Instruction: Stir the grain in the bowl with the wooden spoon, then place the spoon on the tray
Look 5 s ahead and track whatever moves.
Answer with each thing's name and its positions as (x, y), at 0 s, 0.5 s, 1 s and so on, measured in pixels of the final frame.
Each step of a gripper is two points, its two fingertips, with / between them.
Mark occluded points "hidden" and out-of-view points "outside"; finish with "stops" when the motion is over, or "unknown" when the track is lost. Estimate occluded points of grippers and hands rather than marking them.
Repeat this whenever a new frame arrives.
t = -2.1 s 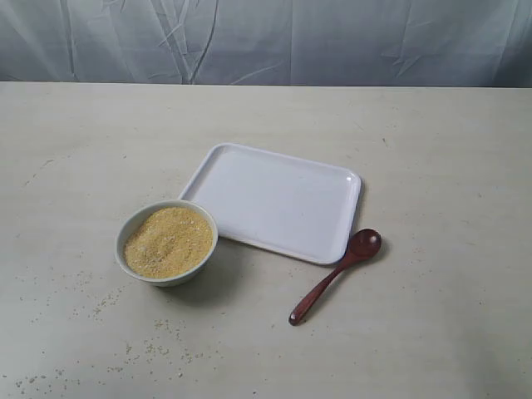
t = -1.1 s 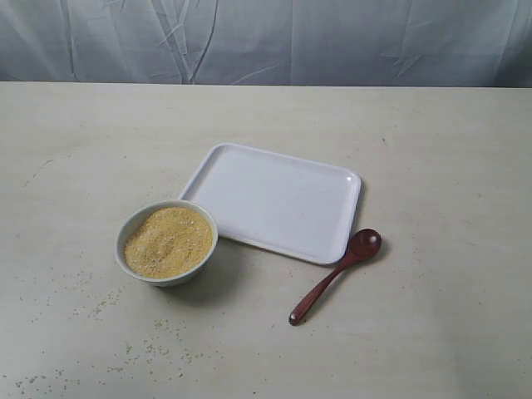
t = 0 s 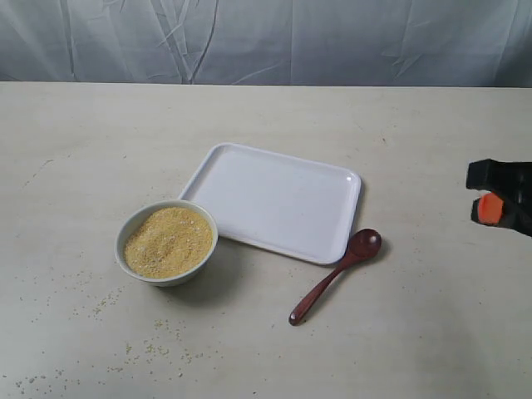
dark red wooden spoon: (338, 272) (338, 272) (338, 272) (339, 272) (340, 275) (312, 279) (312, 279) (312, 280) (279, 241) (234, 200) (204, 206)
robot's right gripper: (475, 210)/(475, 210) (344, 284)/(344, 283) (327, 290)/(319, 254) (326, 300)/(317, 269) (316, 275)/(314, 268) (244, 152)/(244, 151) (285, 266)/(294, 244) (301, 287)/(307, 266) (291, 260)/(294, 254) (209, 180)/(215, 177) (180, 187)/(186, 187)

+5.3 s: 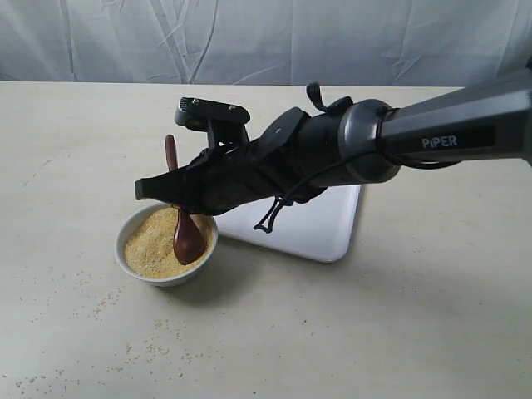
dark red wooden spoon: (183, 209) (177, 214) (175, 215) (175, 215) (175, 215) (175, 215) (176, 215) (174, 210) (148, 184) (151, 196) (153, 208)
robot's right gripper: (176, 199)/(184, 199) (155, 179)/(188, 178) (128, 185)/(156, 174) (139, 155)/(164, 138) (128, 180)/(164, 159) (136, 183)/(170, 164) (150, 186)/(164, 178) (154, 174)/(164, 167) (127, 140)/(141, 137) (135, 149)/(145, 153) (113, 164)/(123, 168)

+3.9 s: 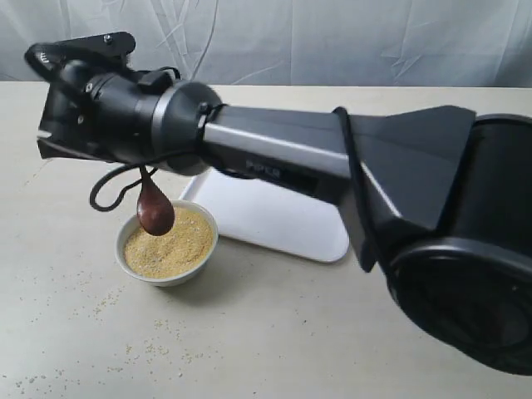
dark red wooden spoon: (147, 183) (150, 194) (153, 206) (155, 216) stops
robot's right gripper: (130, 140)/(144, 136) (130, 158)/(142, 160) (117, 164)/(127, 168) (118, 176)/(128, 178) (120, 174)/(134, 177) (124, 172)/(155, 176) (99, 143)/(139, 134) (135, 197)/(171, 173) (131, 235)/(166, 210) (142, 232)/(166, 214) (151, 219)/(156, 215)

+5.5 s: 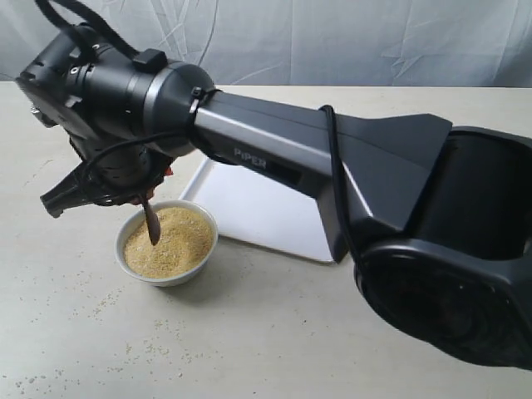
dark red wooden spoon: (143, 198) (153, 209) (155, 227) (155, 224) (155, 224) (155, 224) (151, 206) (148, 181) (147, 162) (154, 147) (129, 195)
robot's right gripper: (141, 192)/(147, 189) (140, 205)/(146, 203) (142, 224)/(164, 215) (141, 183)/(167, 171) (109, 199)/(135, 184) (107, 205)/(140, 185) (117, 194)/(128, 189) (121, 117)/(135, 115) (146, 109)/(159, 111) (124, 92)/(136, 89) (77, 172)/(86, 164)

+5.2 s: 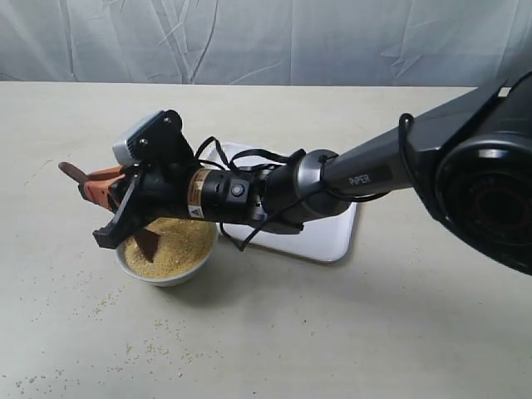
dark red wooden spoon: (119, 214) (111, 178) (117, 190) (114, 181) (127, 215) (108, 174) (126, 204) (119, 141) (141, 139) (237, 114) (236, 82)
robot's right gripper: (86, 187)/(95, 178) (90, 159)/(100, 153) (81, 155)/(91, 148) (78, 144)/(88, 137) (94, 185)/(103, 178) (68, 131)/(78, 124) (91, 170)/(101, 164) (97, 88)/(108, 91) (113, 91)/(122, 98) (199, 70)/(209, 69) (152, 90)/(161, 89)

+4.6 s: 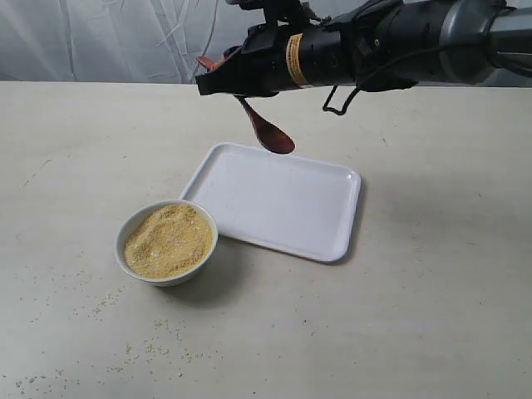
dark red wooden spoon: (249, 111) (234, 77) (264, 63) (335, 110) (301, 184) (282, 202) (279, 207) stops
robot's right gripper: (208, 76)/(219, 73) (138, 67)/(146, 67) outside (318, 103)/(328, 99) (262, 180)/(268, 174) (236, 193)/(255, 173) (315, 170)/(316, 169) (485, 206)/(486, 206) outside outside outside

